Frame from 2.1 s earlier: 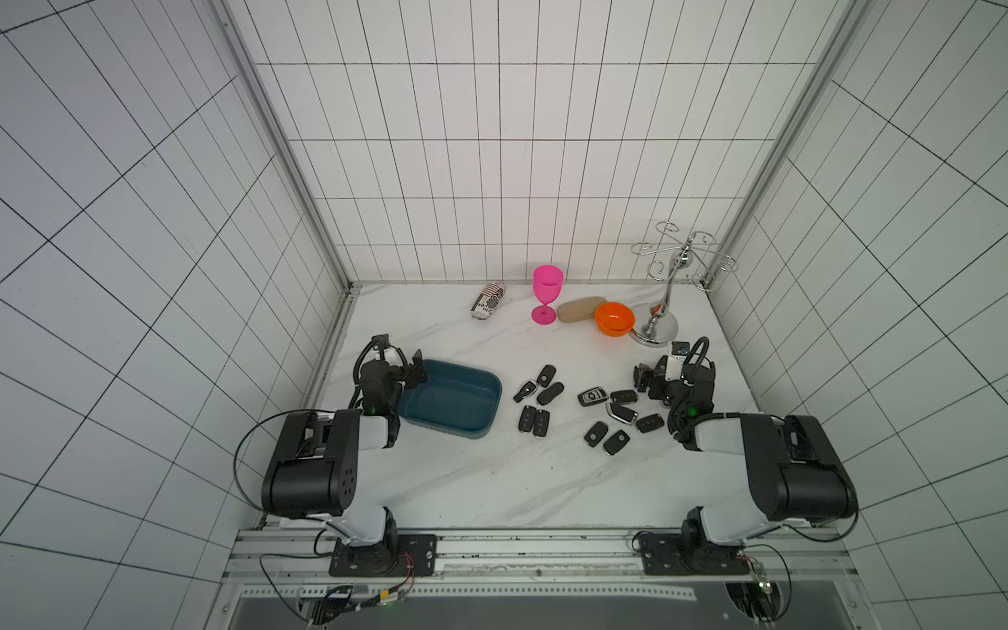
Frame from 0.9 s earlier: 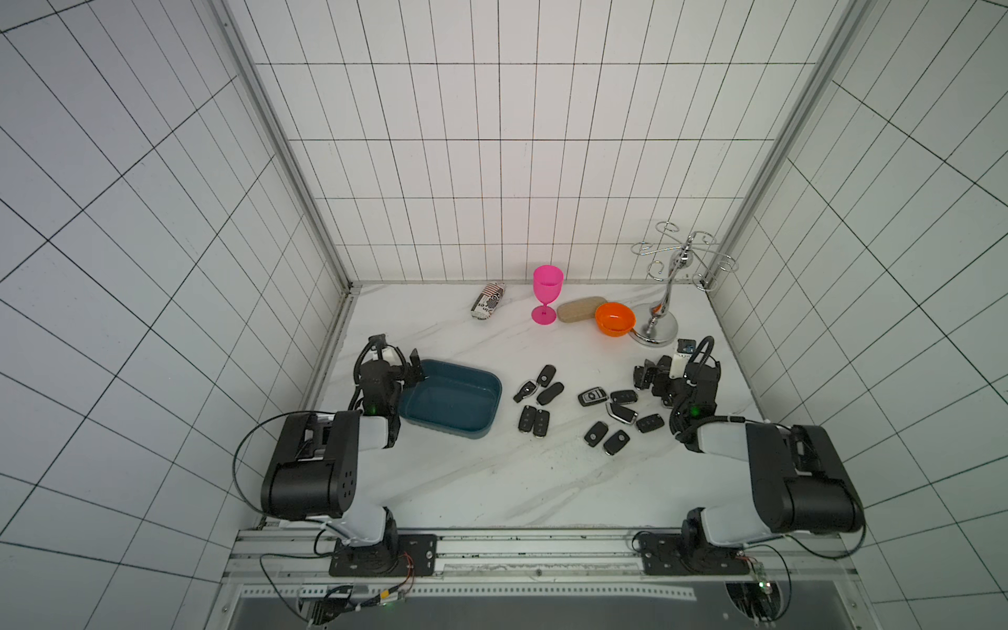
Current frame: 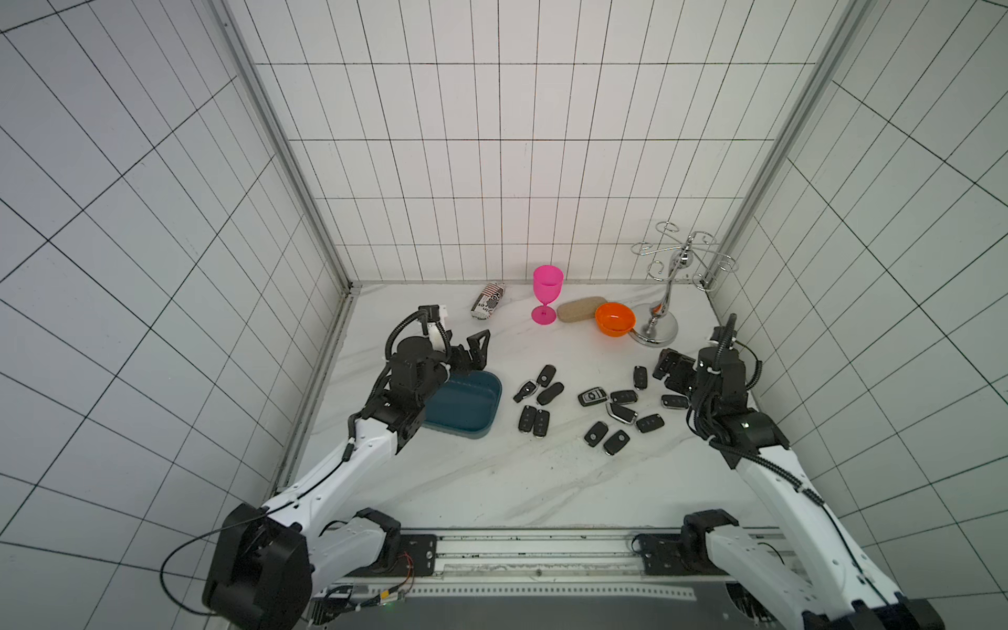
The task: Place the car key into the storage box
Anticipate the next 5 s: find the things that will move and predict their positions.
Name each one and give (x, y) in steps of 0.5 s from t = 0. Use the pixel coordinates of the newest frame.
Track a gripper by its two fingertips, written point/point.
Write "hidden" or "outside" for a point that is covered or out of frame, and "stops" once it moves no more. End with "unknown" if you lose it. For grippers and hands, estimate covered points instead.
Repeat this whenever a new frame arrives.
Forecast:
black car key: (649, 422) (649, 422) (649, 422) (649, 422) (649, 422) (647, 422) hidden (502, 389) (477, 405) (466, 412) (461, 415)
robot's left gripper: (453, 333)/(488, 333) (505, 364)/(533, 363) (513, 369)/(548, 374) (506, 383)/(542, 392) (505, 382)/(542, 392) (504, 382)/(541, 392) (473, 373)/(512, 375) (409, 386)/(439, 364) (414, 391)/(442, 369) (418, 399)/(445, 376) (418, 398)/(445, 375)
robot's right gripper: (663, 352)/(704, 369) (668, 395)/(703, 427) (659, 405)/(686, 440) (653, 404)/(670, 429) (648, 411)/(659, 428) (648, 413)/(657, 425) (621, 378)/(634, 386) (509, 372)/(520, 374) (462, 396)/(472, 395) (455, 400)/(465, 399) (454, 406)/(465, 405)

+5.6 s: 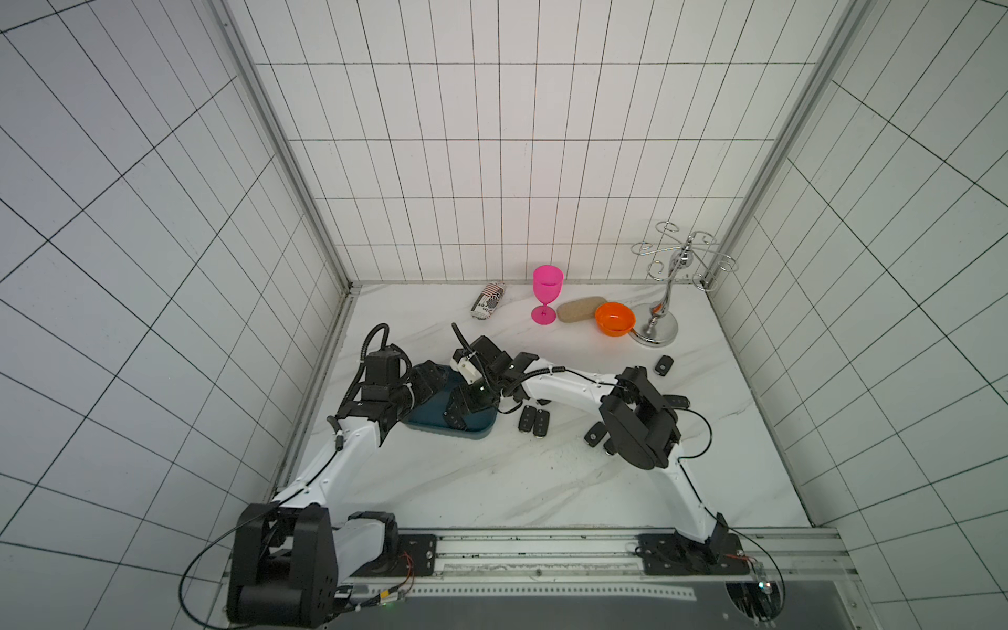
black car key with blade: (676, 402) hidden hidden hidden (676, 402) (676, 402) (675, 401) (670, 394) (658, 380) (635, 386) (617, 381)
robot's left gripper: (420, 395)/(446, 372) (422, 382)/(447, 361) (449, 373)/(480, 362) (481, 377)/(516, 375) (497, 379)/(533, 386) (554, 407)/(581, 435) (584, 396)/(607, 430) (592, 420)/(609, 453) (592, 417)/(611, 448) (596, 395)/(613, 410) (593, 411)/(610, 424)
robot's right gripper: (447, 409)/(463, 405) (461, 388)/(477, 380) (613, 380)/(635, 387) (690, 394)/(709, 424) (684, 393)/(693, 421) (679, 394)/(686, 416) (677, 392)/(682, 407) (676, 390)/(680, 401) (663, 371)/(669, 383) (637, 375)/(644, 386) (617, 367)/(624, 376)

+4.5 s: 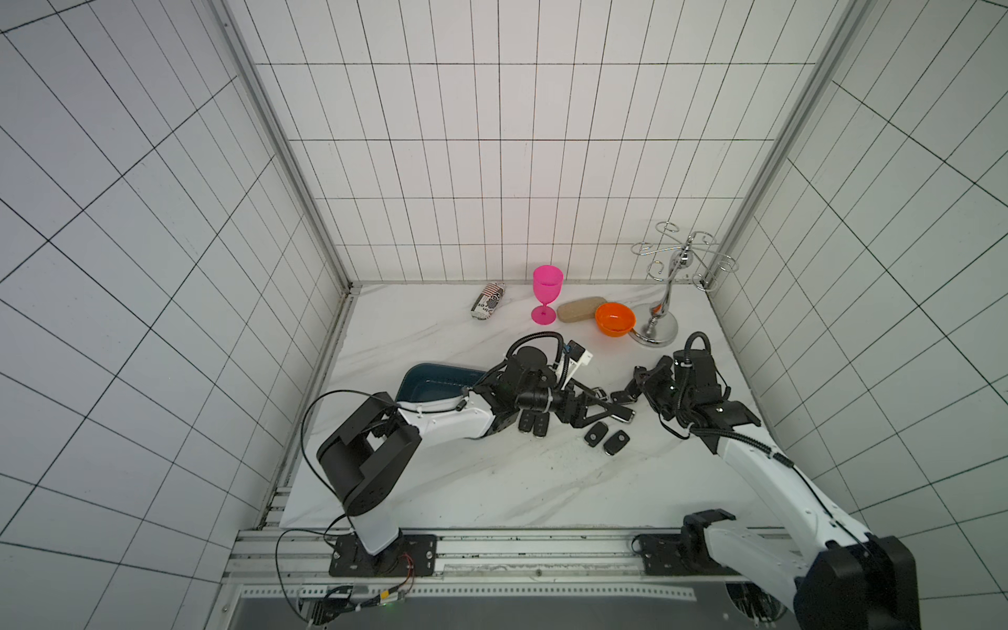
black car key with blade: (635, 386) (617, 381) (605, 389) (600, 394) (600, 397) (598, 402) (597, 401) (596, 400) (533, 383) (461, 381) (450, 393)
robot's left gripper: (596, 395)/(613, 410) (593, 411)/(610, 424) (595, 403)/(613, 417) (598, 399)/(613, 410) (605, 402)/(615, 407) (604, 407)/(611, 410) (603, 409)/(606, 410) (600, 410)/(603, 411) (530, 375)/(534, 375) (459, 383)/(464, 382) (445, 404)/(450, 403)
robot's right gripper: (637, 375)/(644, 386) (617, 367)/(624, 376) (603, 374)/(611, 382) (600, 377)/(609, 384) (601, 379)/(610, 385) (600, 386)/(609, 391) (599, 387)/(608, 392) (594, 386)/(615, 394) (601, 376)/(627, 378) (589, 388)/(612, 387) (587, 400)/(610, 399)

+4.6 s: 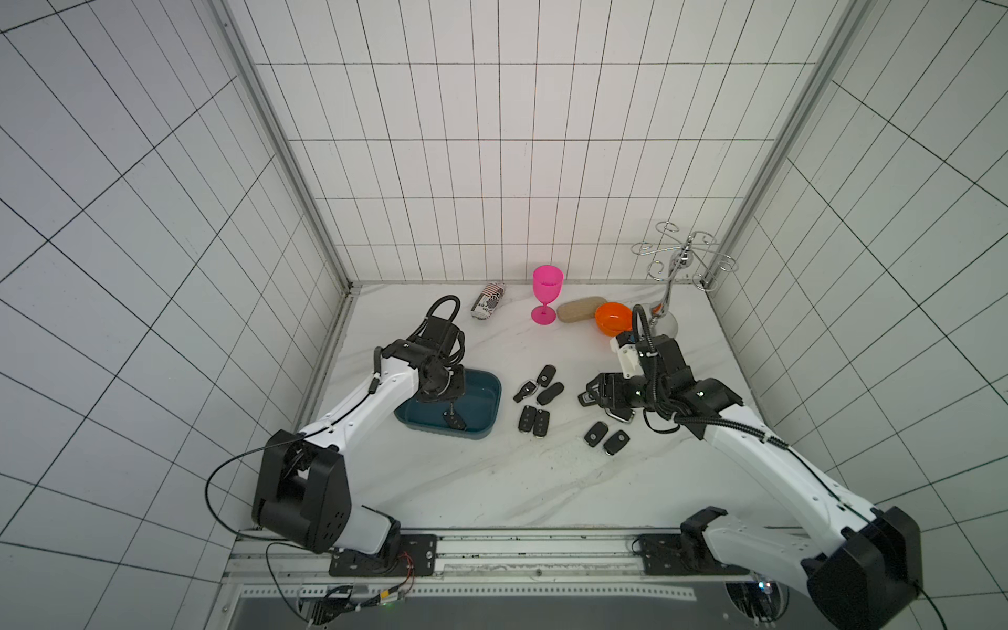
robot's left gripper: (452, 394)/(457, 393) (443, 405)/(447, 404) (446, 404)/(449, 402) (451, 406)/(458, 403) (451, 407)/(469, 400) (448, 405)/(473, 394) (445, 399)/(481, 384) (466, 399)/(499, 393) (481, 389)/(513, 392) (524, 414)/(553, 430) (546, 433)/(572, 459)
robot's right gripper: (587, 387)/(611, 386) (587, 402)/(610, 401) (582, 411)/(617, 412) (596, 416)/(634, 425) (628, 410)/(663, 438) (621, 416)/(649, 444) (613, 418)/(636, 442) (610, 421)/(631, 443) (613, 428)/(625, 441) (617, 433)/(626, 443) (624, 430)/(637, 444)

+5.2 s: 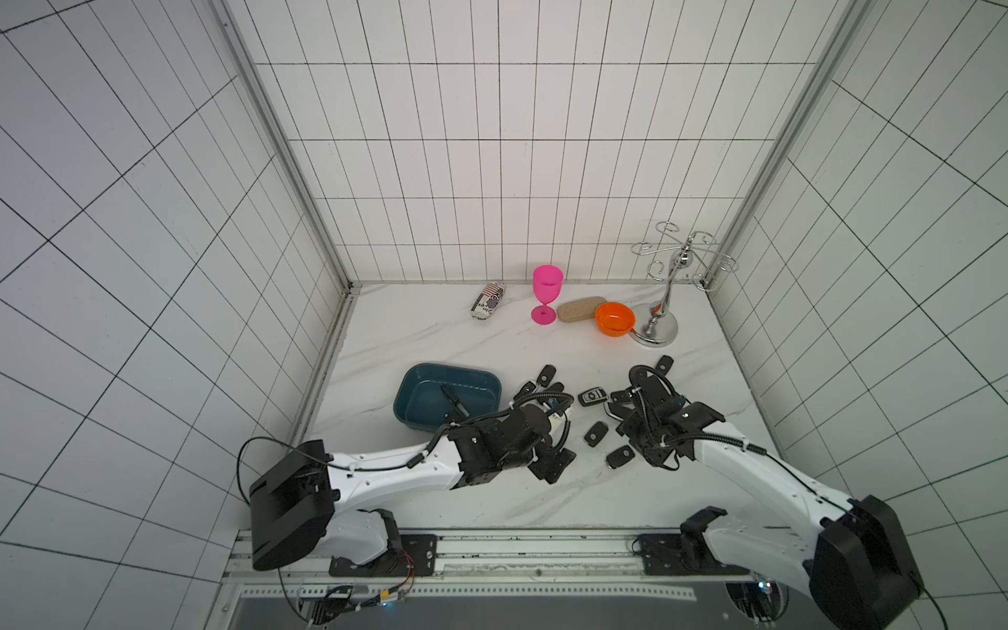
black flip car key: (619, 457) (619, 457) (619, 457) (608, 439) (598, 426) (578, 420) (567, 421) (560, 420) (558, 419) (556, 419) (544, 415)
robot's left gripper: (546, 430)/(573, 456) (540, 427)/(568, 454) (534, 430)/(562, 457) (541, 433)/(567, 459) (555, 431)/(578, 440) (559, 441)/(578, 446) (562, 439)/(573, 442) (556, 430)/(564, 432) stops
robot's right gripper: (622, 430)/(642, 450) (615, 443)/(634, 464) (614, 451)/(624, 462) (614, 429)/(624, 440) (594, 413)/(604, 423) (572, 409)/(582, 416) (559, 416)/(571, 423) (557, 409)/(568, 417) (553, 410)/(563, 417) (550, 412)/(560, 420) (544, 414)/(562, 427)

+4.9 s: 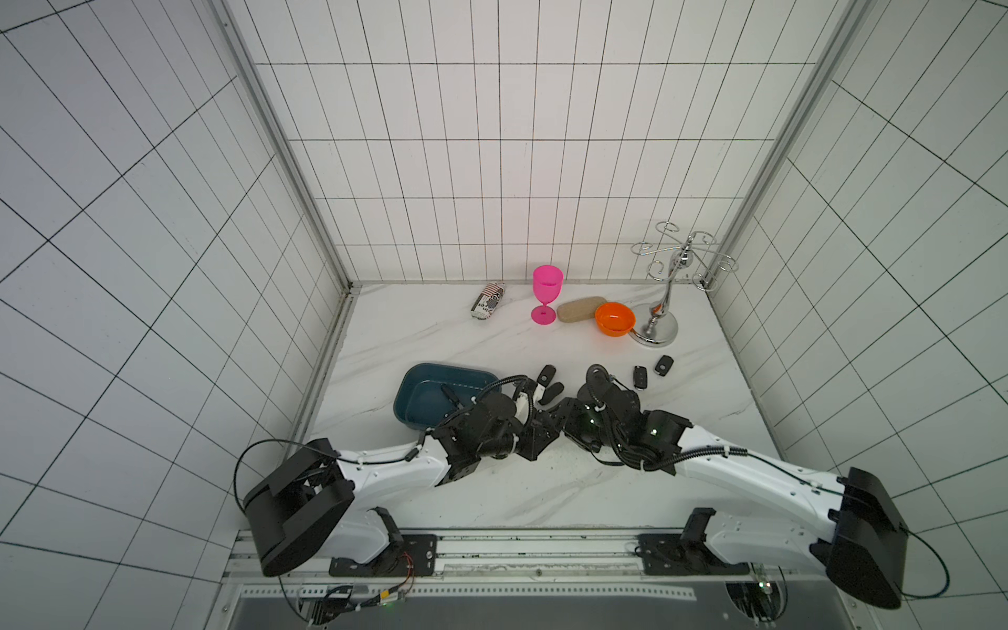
black flip car key: (551, 421) (515, 391) (444, 378) (445, 390) (446, 398) (451, 397) (464, 394) hidden hidden (468, 392) (468, 392)
black car key fob: hidden (595, 433) (595, 433) (595, 433) (595, 433) (596, 433) (597, 434) (595, 431) (584, 416) (571, 411) (562, 410)
robot's left gripper: (555, 432)/(558, 433) (514, 404)/(518, 404) (437, 375)/(442, 374) (436, 395)/(440, 393) (440, 405)/(444, 404) (441, 406)/(449, 404) (433, 407)/(466, 396) (438, 395)/(472, 383) (508, 433)/(538, 437) (533, 432)/(559, 442) (542, 420)/(563, 430)
robot's right gripper: (545, 415)/(561, 427) (560, 389)/(589, 408) (551, 417)/(583, 422) (577, 422)/(617, 422) (584, 426)/(624, 433) (582, 422)/(616, 439) (588, 427)/(607, 437) (592, 428)/(603, 433) (581, 406)/(593, 412) (566, 402)/(578, 407) (557, 399)/(568, 405)

